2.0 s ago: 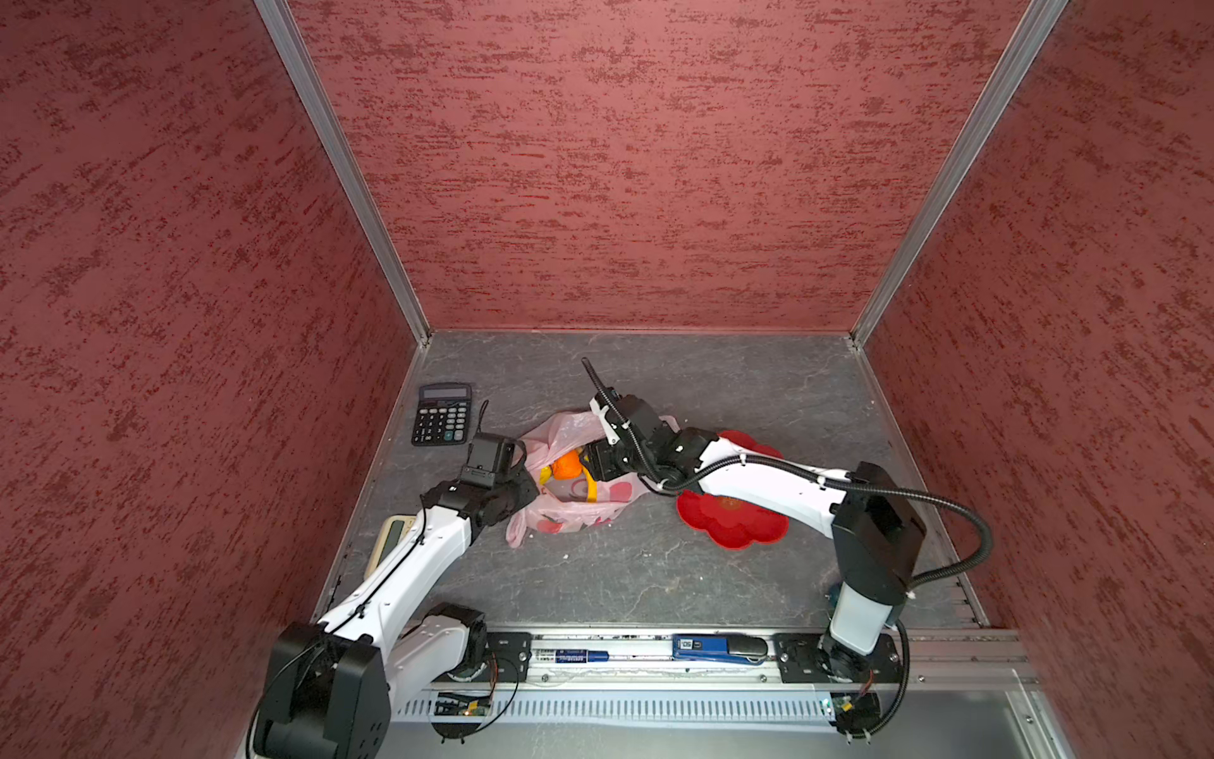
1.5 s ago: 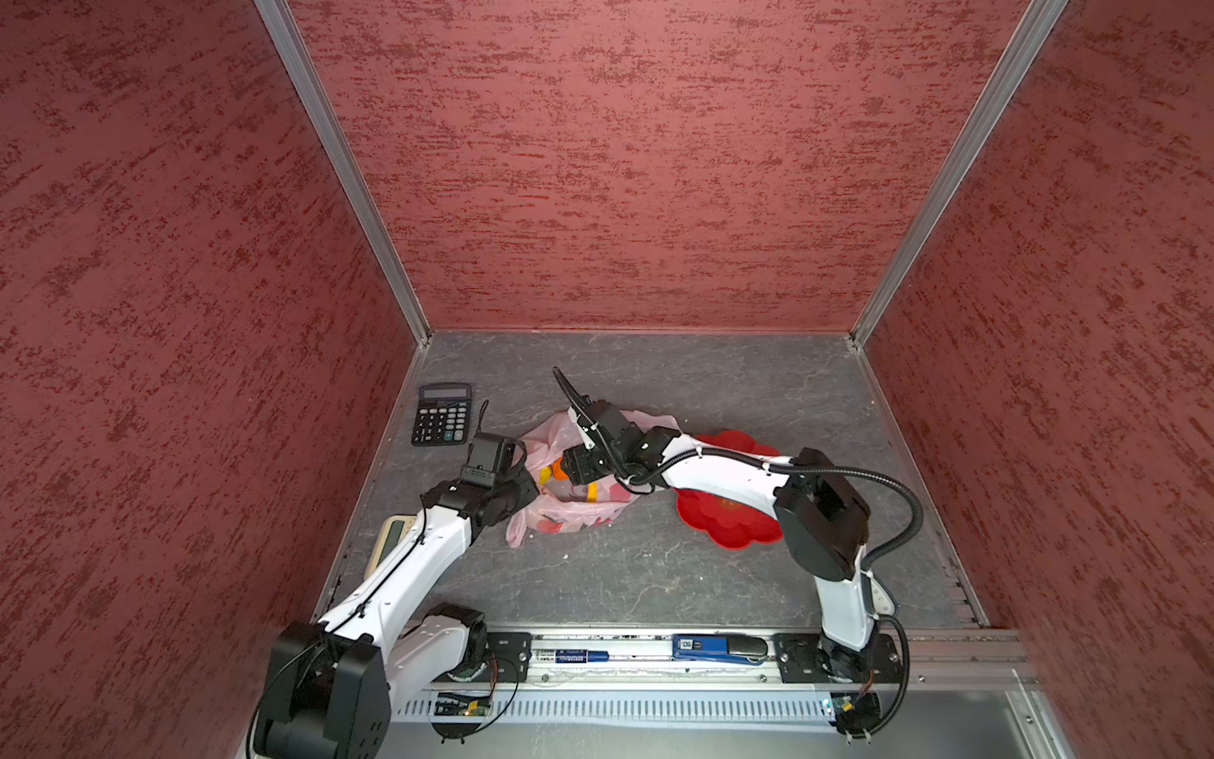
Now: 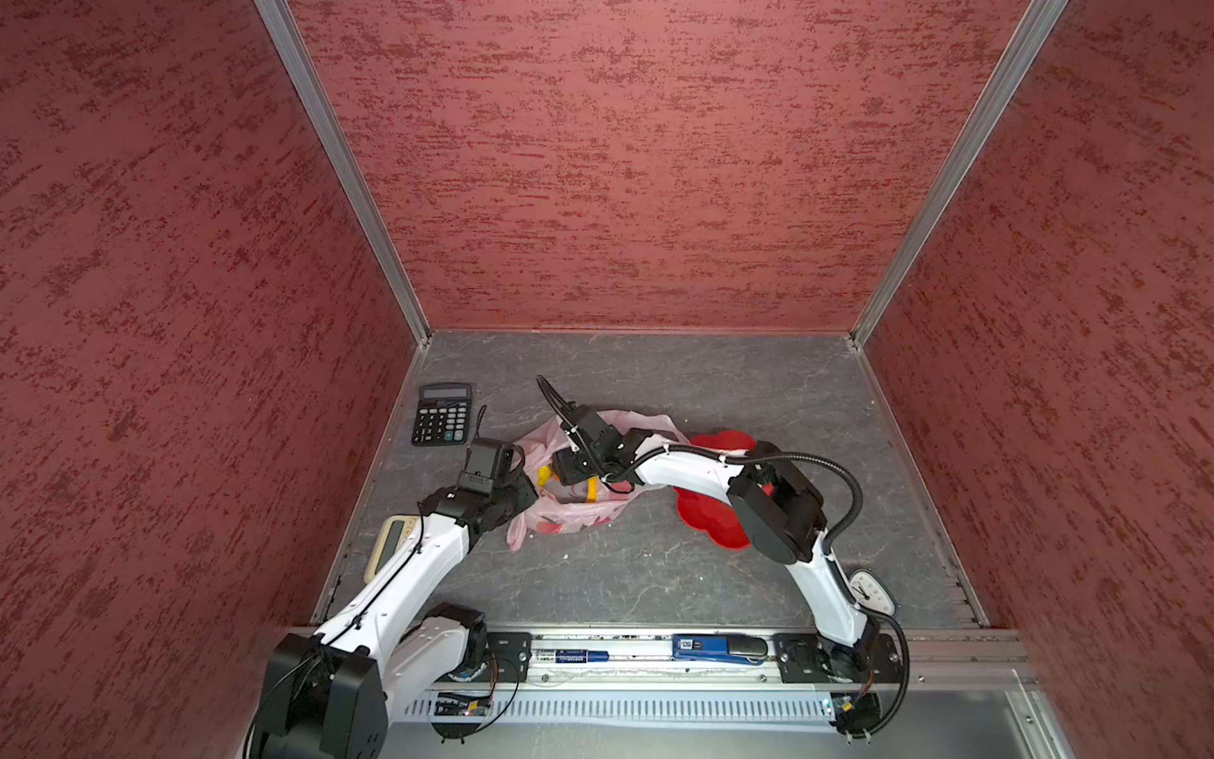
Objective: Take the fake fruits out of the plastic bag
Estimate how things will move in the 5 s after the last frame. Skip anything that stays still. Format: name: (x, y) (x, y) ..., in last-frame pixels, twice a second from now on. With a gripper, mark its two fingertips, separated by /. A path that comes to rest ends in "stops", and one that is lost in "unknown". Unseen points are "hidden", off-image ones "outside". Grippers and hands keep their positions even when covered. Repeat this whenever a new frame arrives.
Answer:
fake orange: hidden hidden (573, 466) (598, 464) (647, 453) (712, 446) (744, 462) (751, 476) stops
robot's right gripper: (555, 467)/(579, 458) (560, 466)/(578, 459) (567, 469)/(584, 462) (590, 469)/(608, 462) (638, 455)/(657, 450) (708, 441)/(728, 441) (741, 462)/(761, 465) (746, 476)/(765, 479) (740, 479)/(759, 482) stops

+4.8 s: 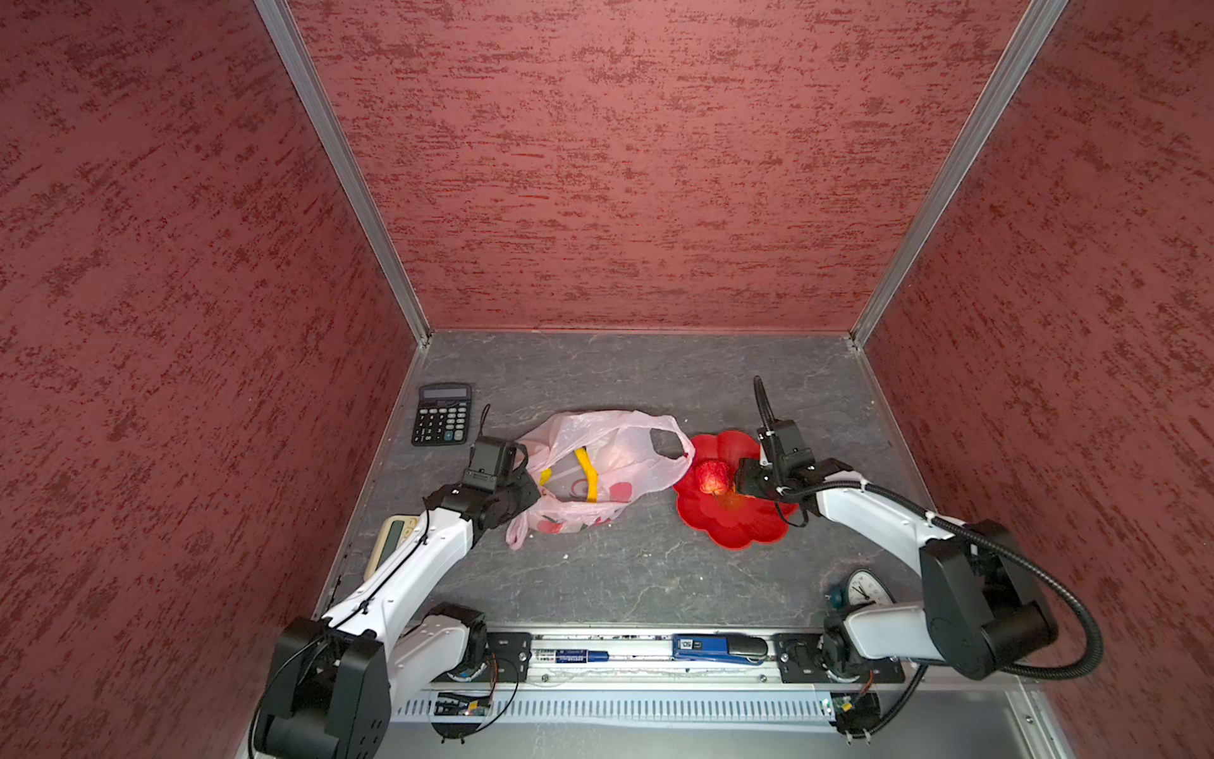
robot's right gripper: (735, 477)/(763, 482) (746, 469)/(777, 473) (678, 439)/(703, 436) (562, 483)/(583, 474) (548, 491)/(571, 479) (546, 491)/(570, 479) (538, 485)/(565, 471) (532, 474)/(559, 463) (543, 465)/(557, 460) (541, 470)/(563, 462) (532, 472)/(558, 462)

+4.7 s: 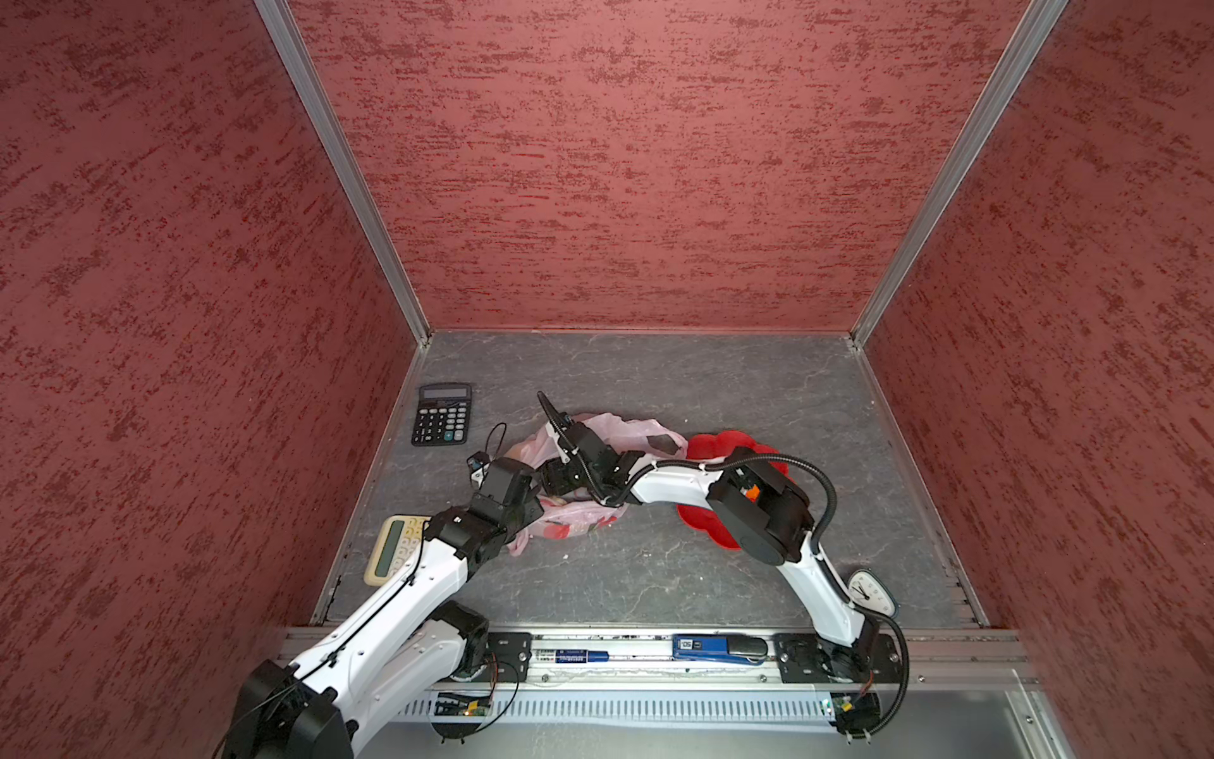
pink plastic bag: (584, 472) (581, 471) (579, 469) (581, 468) (586, 467) (590, 463) (597, 454) stops
yellow fake lemon: hidden hidden hidden hidden (554, 459) (552, 449) (578, 453) (665, 439) (725, 441) (739, 446) (737, 448)
robot's left gripper: (524, 503)/(524, 503) (528, 501)/(528, 501) (532, 500)/(532, 500) (532, 500)/(532, 500) (521, 492)/(521, 491) (526, 484)/(526, 484) (538, 465)/(538, 465) stops
robot's right gripper: (538, 472)/(562, 462) (522, 463)/(548, 453) (516, 459)/(542, 450) (523, 456)/(542, 450) (542, 457)/(561, 451) (548, 446)/(567, 440) (576, 459)/(595, 452) (664, 441)/(685, 439) (726, 447)/(748, 449) stops

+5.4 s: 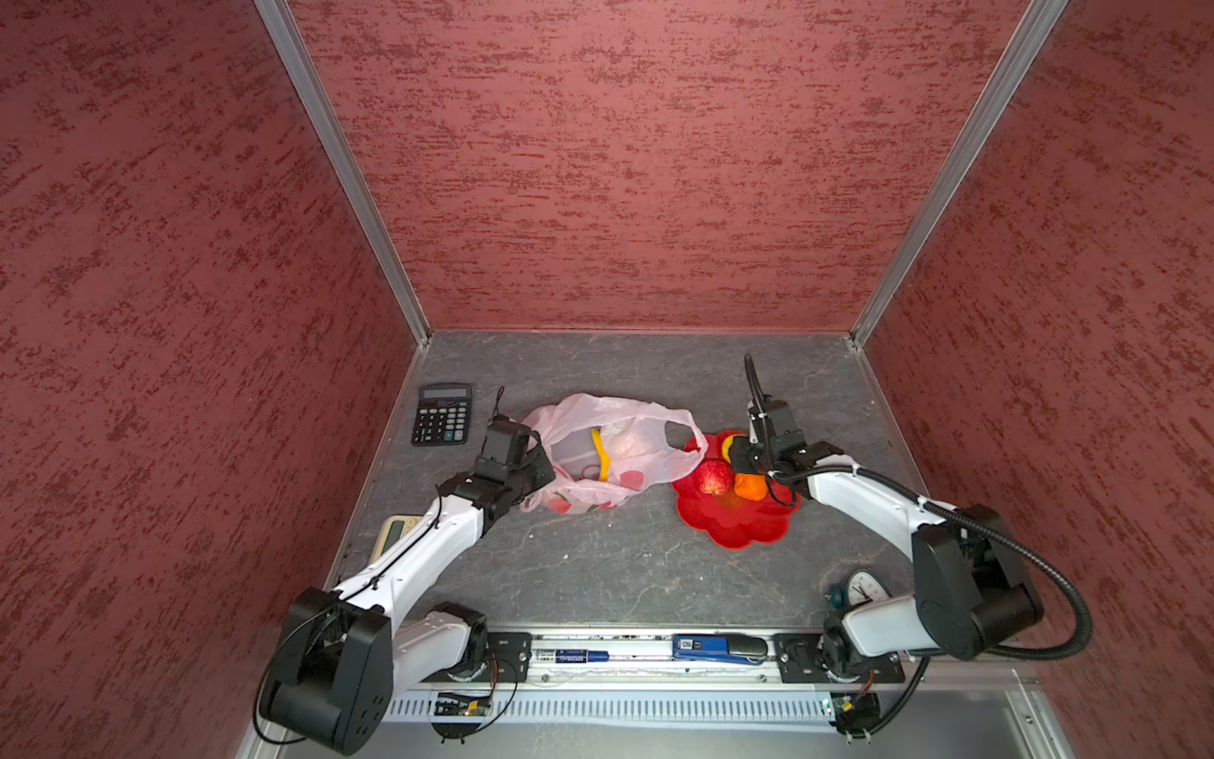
robot's left gripper: (544, 466)/(545, 466) (545, 468)/(545, 468) (547, 475)/(548, 475) (550, 497)/(550, 497) (548, 496)/(549, 496) (553, 496)/(553, 496) (553, 506)/(553, 506) stops
robot's right gripper: (731, 452)/(751, 453) (727, 457)/(753, 459) (733, 436)/(762, 438) (638, 444)/(655, 440) (580, 495)/(594, 488) (583, 520)/(593, 515) (584, 527)/(596, 521) (573, 504)/(597, 493) (566, 503)/(591, 492) stops

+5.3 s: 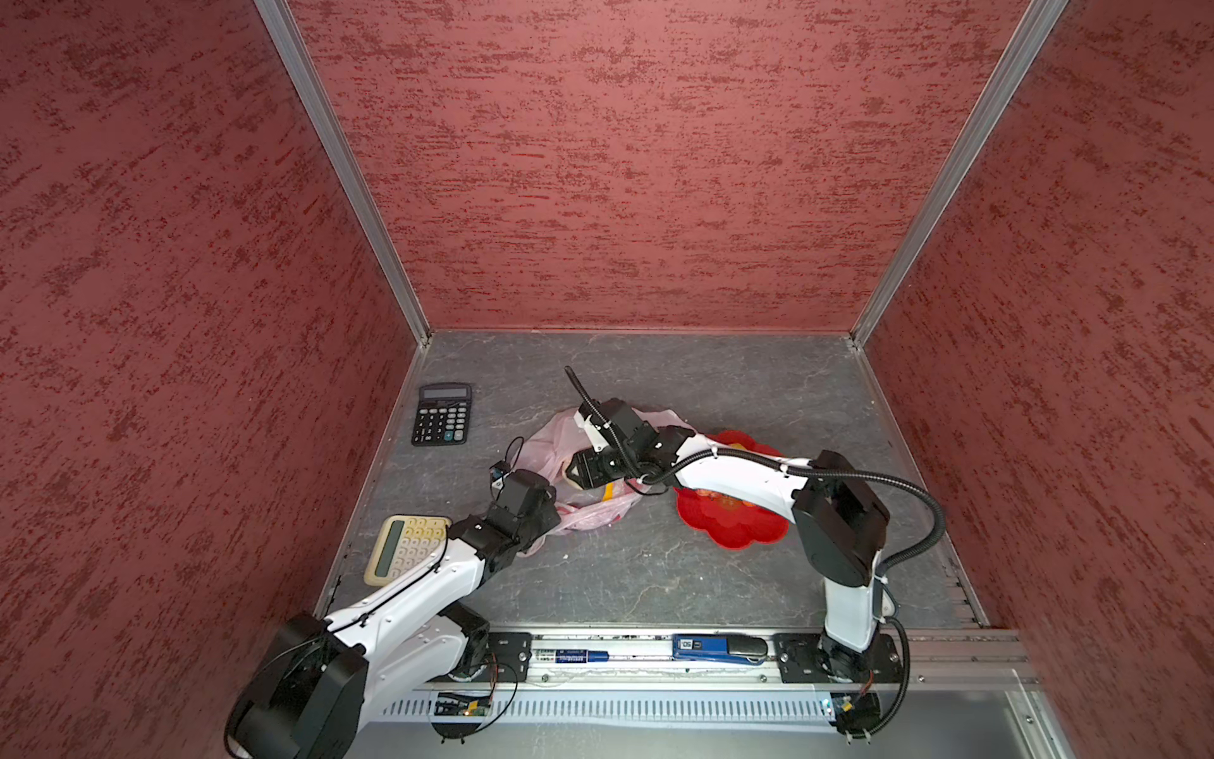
beige round fake fruit: (579, 471) (598, 467) (668, 432) (710, 455) (737, 490) (736, 506) stops
robot's left gripper: (546, 510)/(547, 510) (547, 497)/(547, 496) (547, 490)/(547, 490) (547, 488)/(547, 488) (549, 486)/(549, 486) stops
robot's right gripper: (568, 474)/(589, 466) (590, 467)/(611, 459) (660, 435)/(683, 431) (713, 451)/(739, 450) (729, 492)/(755, 492) (725, 505)/(750, 505) (722, 510)/(746, 511) (722, 511)/(746, 511) (720, 504)/(751, 505) (709, 448)/(733, 446) (626, 443)/(645, 436)

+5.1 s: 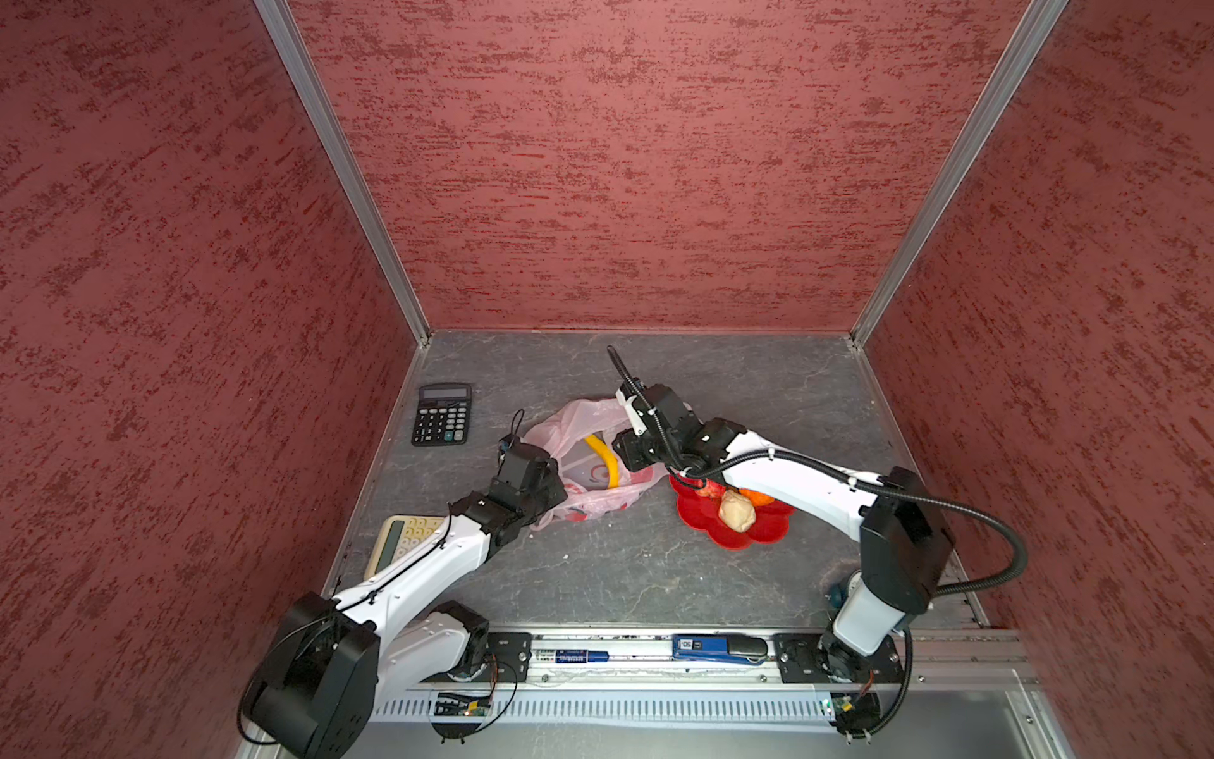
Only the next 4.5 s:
robot's right gripper: (614, 445)/(632, 438) (598, 451)/(612, 444) (600, 461)/(615, 453) (601, 464)/(615, 457) (594, 460)/(609, 452) (593, 460)/(609, 452) (596, 463)/(614, 454) (599, 462)/(610, 457) (598, 459)/(607, 454) (592, 445)/(602, 440)

